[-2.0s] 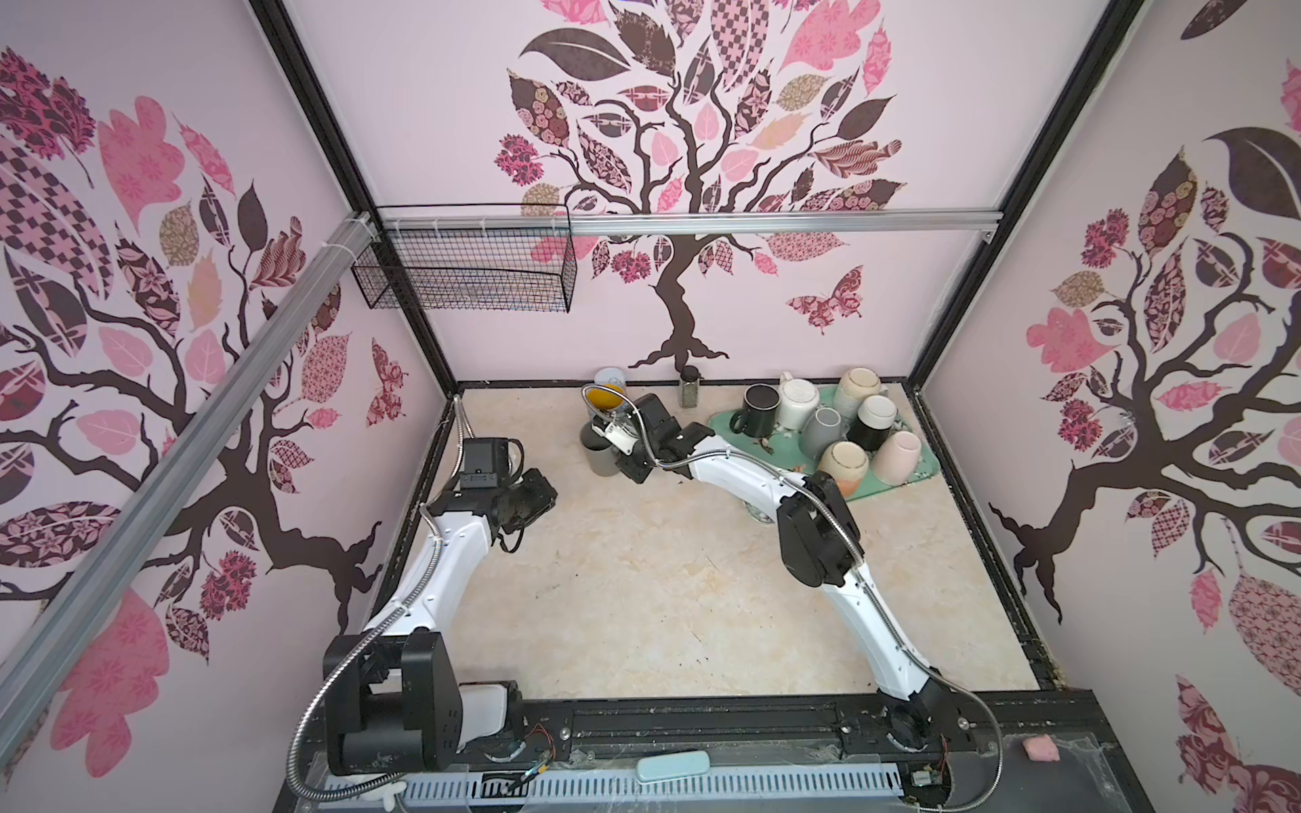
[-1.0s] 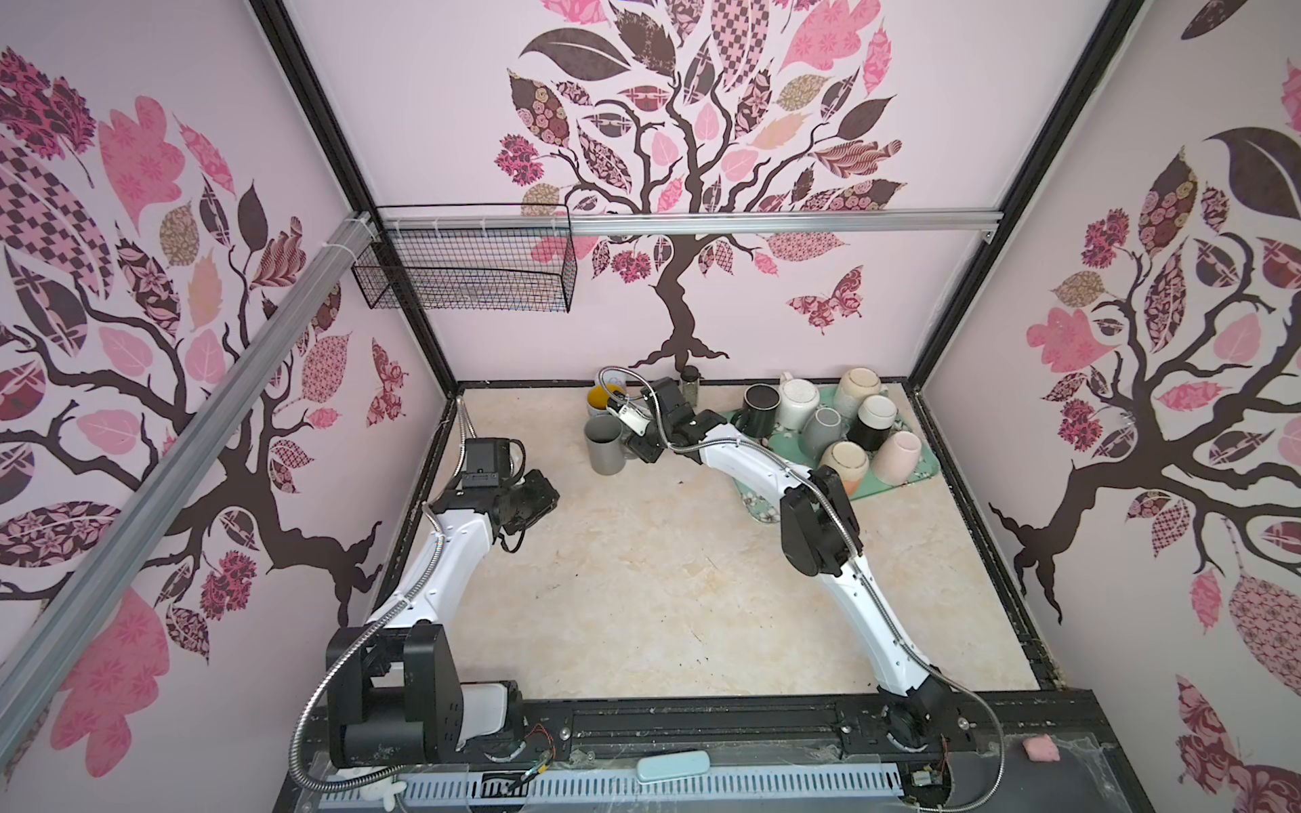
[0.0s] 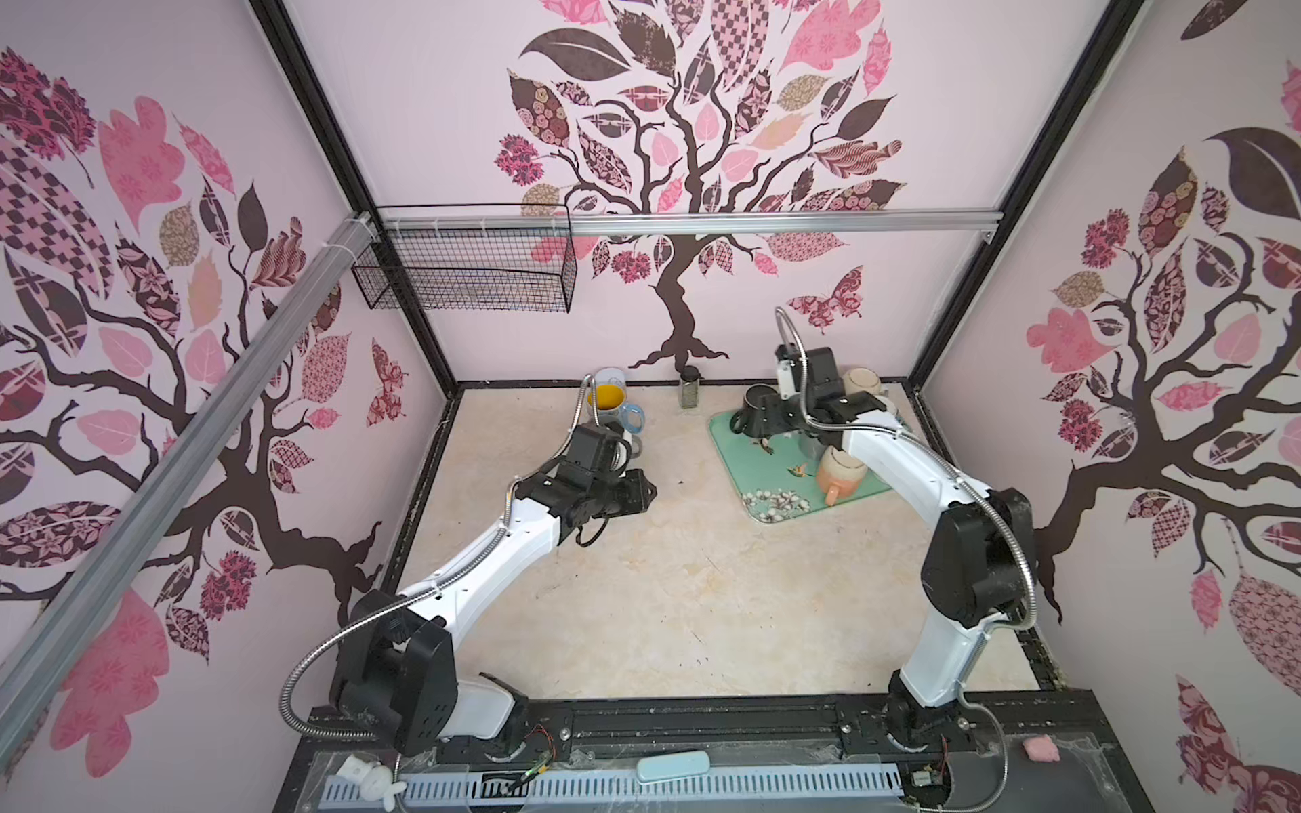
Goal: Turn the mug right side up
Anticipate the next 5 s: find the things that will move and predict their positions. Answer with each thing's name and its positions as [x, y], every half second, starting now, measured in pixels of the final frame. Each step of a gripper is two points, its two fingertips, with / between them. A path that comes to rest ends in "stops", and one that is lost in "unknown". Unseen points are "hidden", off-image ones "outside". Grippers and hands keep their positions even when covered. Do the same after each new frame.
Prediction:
orange and cream mug: [844, 470] hidden hidden hidden hidden [770, 476] [770, 476] [764, 466] [748, 441] [731, 417] [720, 404]
left gripper: [650, 502]/[646, 482] [703, 510]/[703, 490] [740, 510]/[740, 490] [754, 510]/[754, 490] [752, 512]/[753, 491] [749, 514]/[751, 493] [747, 514]/[749, 494] [740, 506]/[742, 486] [725, 484]/[727, 465] [710, 462]/[712, 445] [703, 451]/[705, 436]
right gripper: [768, 423]/[770, 406] [801, 490]/[803, 470] [810, 493]/[814, 474] [812, 494]/[817, 476] [796, 496]/[800, 479] [771, 499]/[772, 485] [766, 500]/[766, 486] [760, 492]/[760, 478] [745, 472]/[743, 458] [729, 451]/[726, 439] [718, 441]/[714, 429]

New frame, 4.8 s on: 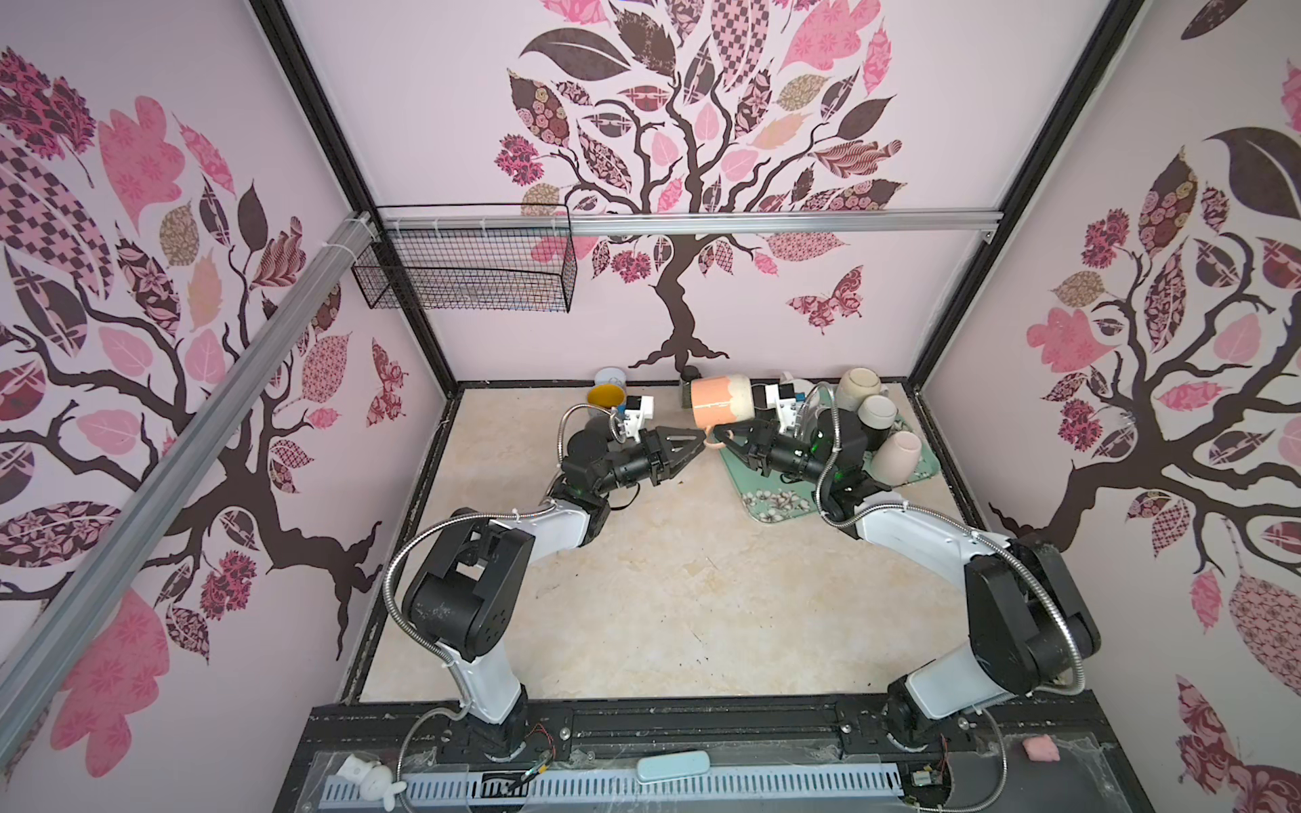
orange and cream mug: [722, 402] [717, 406] [714, 403] [713, 404] [712, 427] [713, 443] [709, 448] [688, 470] [647, 489] [606, 504] hidden
left gripper: [701, 449]/[703, 433] [705, 453]/[708, 438] [705, 448]/[709, 434] [704, 449]/[708, 435] [702, 465]/[704, 453] [703, 476]/[705, 465] [698, 481]/[702, 469] [679, 498]/[683, 486] [646, 515]/[640, 503] [608, 526]/[603, 508] [610, 512]/[606, 498]
right gripper: [720, 439]/[716, 427] [716, 443]/[711, 430] [716, 440]/[710, 427] [716, 441]/[709, 428] [711, 459]/[705, 448] stops

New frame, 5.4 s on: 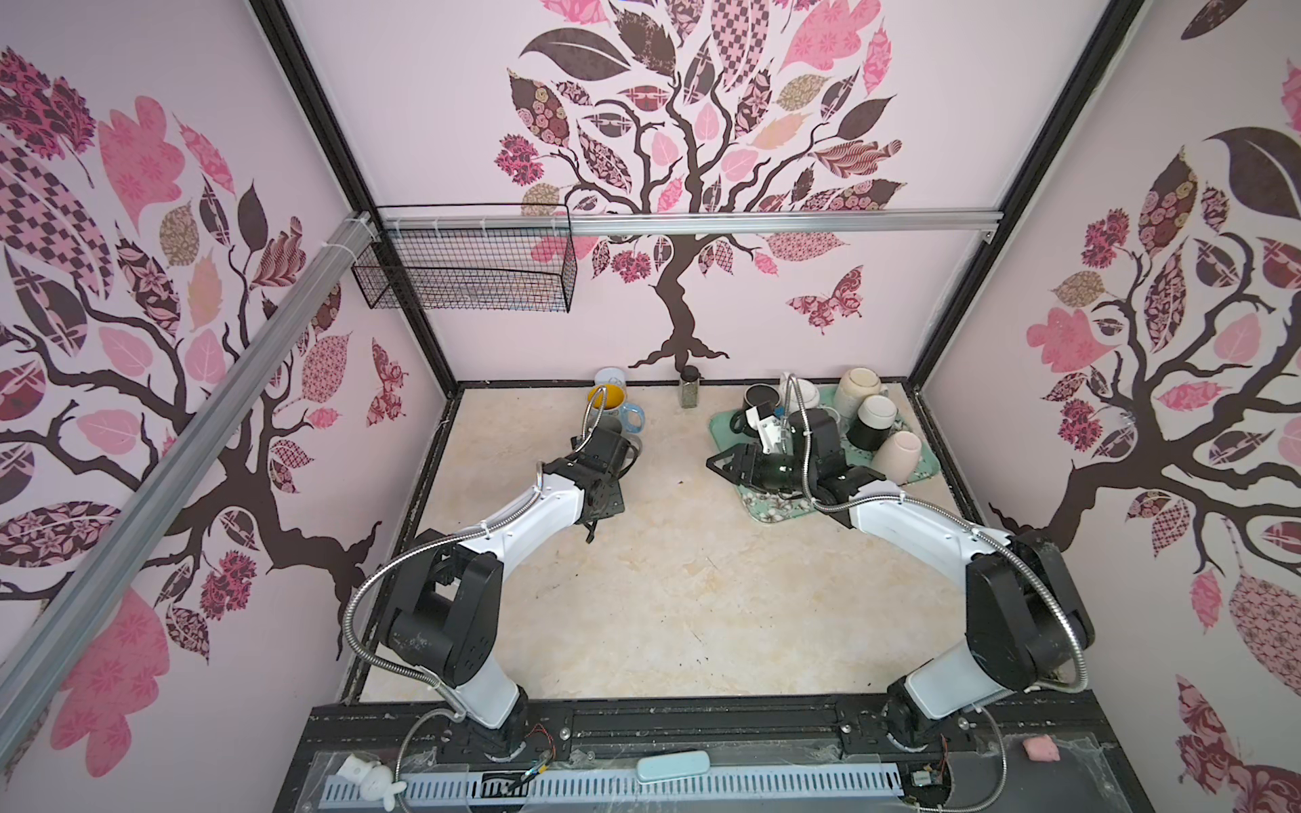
black mug: [756, 413] [756, 413] [756, 413] [756, 413] [756, 413] [756, 413] [756, 413] [756, 413] [756, 416] [756, 427] [764, 449]
left gripper: [612, 504]/[608, 492] [593, 494]/[589, 480] [598, 508]/[592, 491] [617, 509]/[612, 491] [632, 496]/[628, 478] [622, 480]/[618, 459] [608, 470]/[604, 449] [621, 473]/[617, 454] [632, 477]/[626, 459] [634, 480]/[628, 461] [656, 493]/[653, 472]
right gripper: [712, 470]/[707, 457] [710, 471]/[706, 459] [709, 472]/[705, 459] [712, 473]/[709, 461] [716, 474]/[713, 461] [766, 445]/[770, 427] [742, 427]/[746, 413] [725, 418]/[732, 406] [731, 432]/[737, 419] [742, 447]/[746, 435] [759, 478]/[761, 465]

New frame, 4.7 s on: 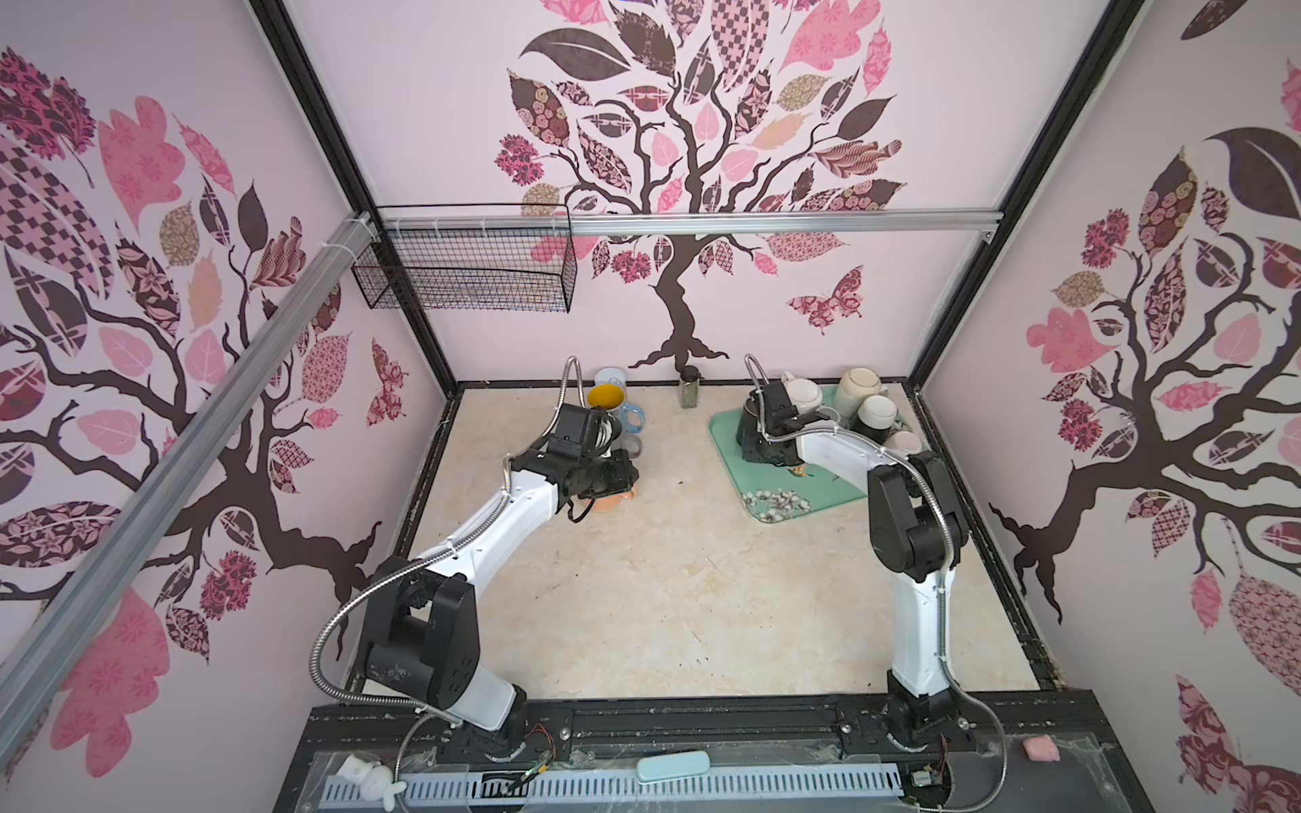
black mug: [756, 431] [768, 461] [773, 478] [770, 472] [770, 472] [759, 450] [704, 426] [655, 422] [642, 416] [642, 416] [631, 444]
left gripper: [634, 482]/[628, 461] [671, 500]/[669, 480] [691, 512]/[689, 492] [697, 514]/[695, 494] [691, 518]/[687, 498] [667, 500]/[672, 479] [624, 483]/[635, 458] [624, 476]/[637, 455] [631, 467]/[642, 449] [635, 464]/[644, 449] [623, 489]/[631, 475]
right gripper: [746, 453]/[750, 441] [768, 494]/[768, 482] [773, 506]/[773, 494] [773, 498]/[773, 486] [770, 498]/[770, 486] [759, 481]/[759, 469] [719, 460]/[716, 446] [680, 459]/[676, 445] [668, 454]/[664, 440] [668, 455]/[664, 441] [659, 473]/[660, 459]

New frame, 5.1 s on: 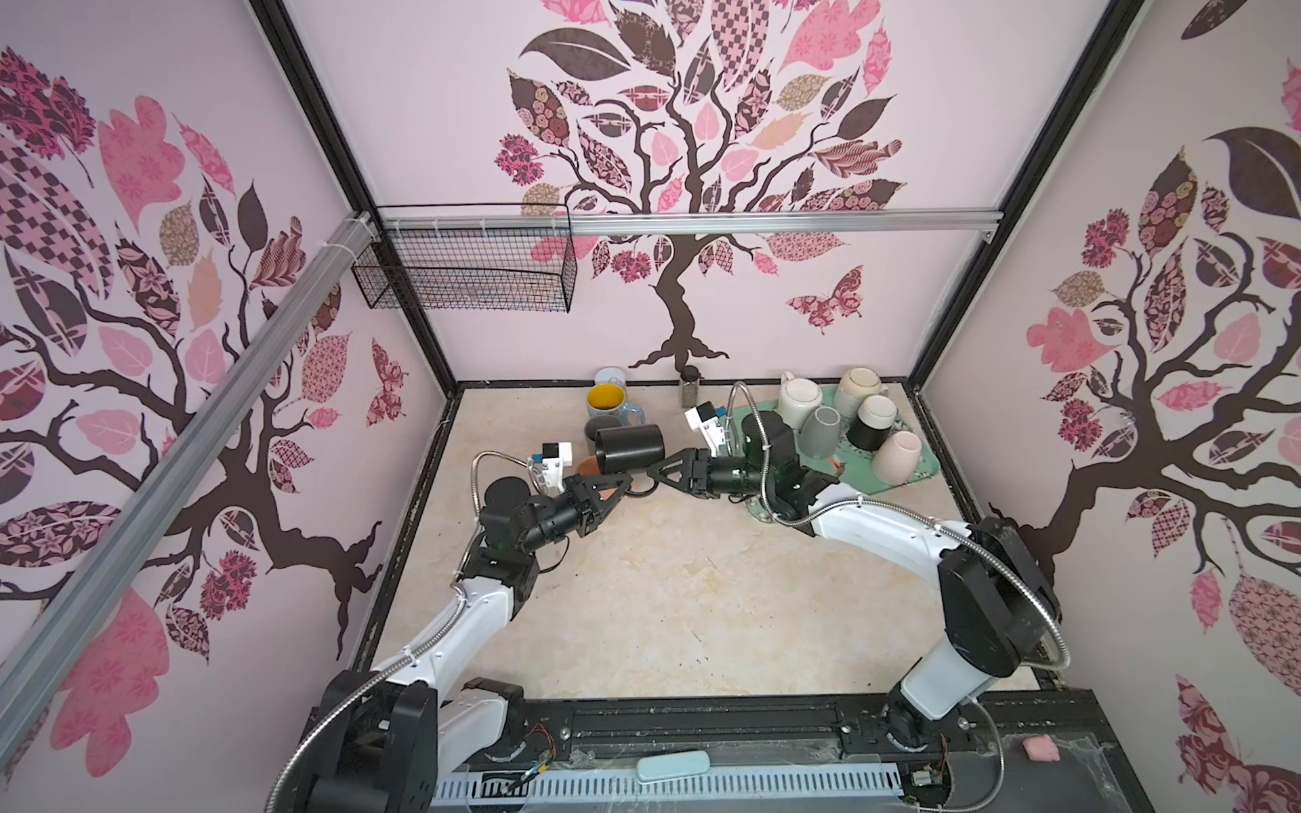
black mug: [628, 451] [596, 516] [577, 544] [574, 546] [575, 540] [579, 530] [583, 525] stops
left gripper: [620, 496]/[628, 482] [589, 552]/[587, 537] [577, 572]/[570, 556] [581, 568]/[574, 552] [583, 561]/[579, 544] [598, 552]/[591, 535] [608, 548]/[600, 528] [611, 548]/[603, 528] [613, 550]/[606, 529] [618, 547]/[612, 526] [625, 538]/[618, 518]
right gripper: [657, 478]/[659, 463] [656, 475]/[657, 463] [663, 476]/[665, 465] [678, 479]/[678, 467] [683, 480]/[683, 467] [681, 481]/[682, 469] [679, 480]/[680, 468] [680, 480]/[680, 467] [682, 481]/[682, 467] [690, 480]/[690, 466] [736, 454]/[737, 438]

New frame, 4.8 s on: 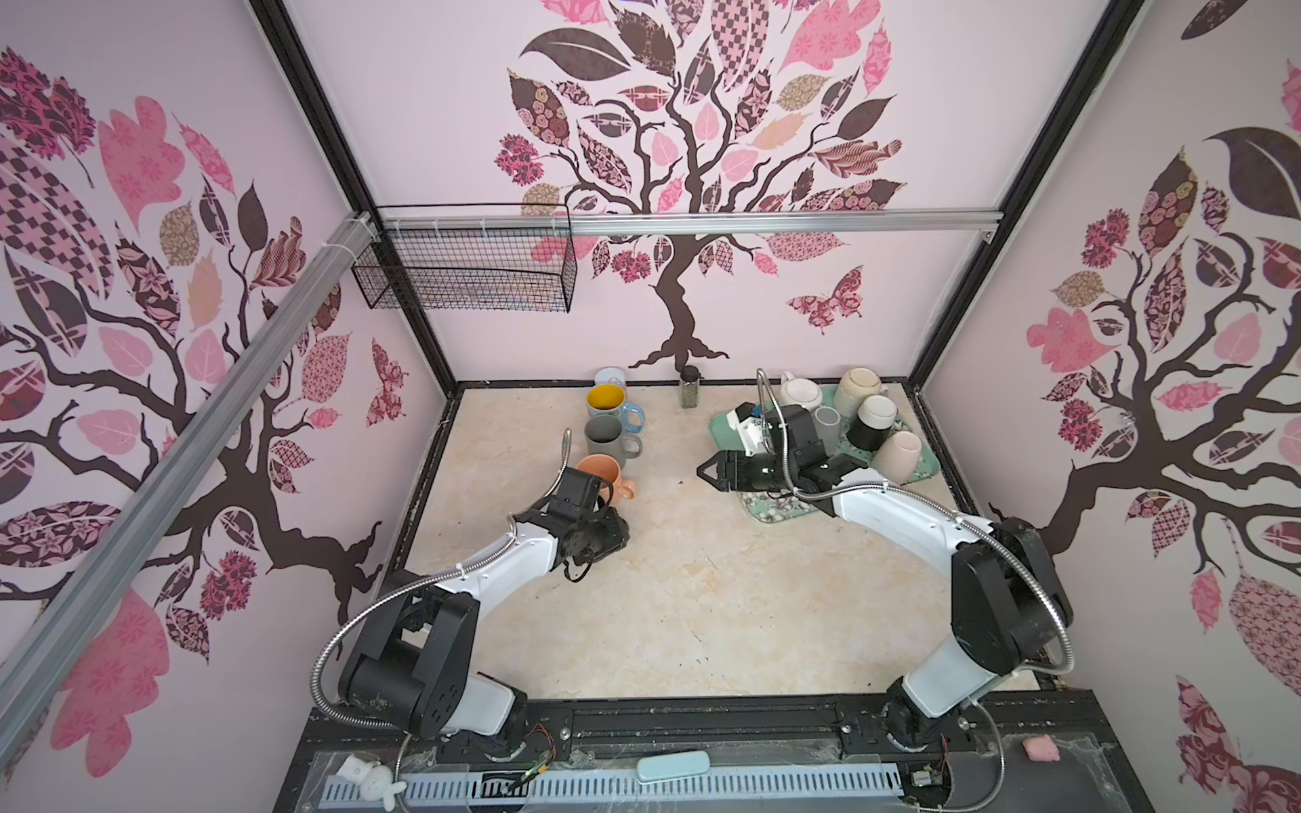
tall light gray mug: [819, 431] [819, 431] [819, 431] [821, 432] [819, 456] [816, 473] [811, 477] [800, 486] [794, 485] [778, 484] [770, 484]
left gripper: [624, 541]/[618, 520] [626, 535]/[618, 514] [630, 531]/[622, 512] [641, 536]/[632, 516] [653, 543]/[644, 523] [691, 556]/[687, 535] [718, 562]/[718, 541] stops
right gripper: [699, 478]/[699, 463] [791, 419]/[795, 400] [810, 401]/[816, 384] [816, 409]/[821, 395] [812, 434]/[818, 420] [816, 436]/[822, 421] [824, 452]/[832, 436] [826, 483]/[832, 468] [819, 487]/[825, 473] [799, 494]/[804, 479] [777, 500]/[779, 486]

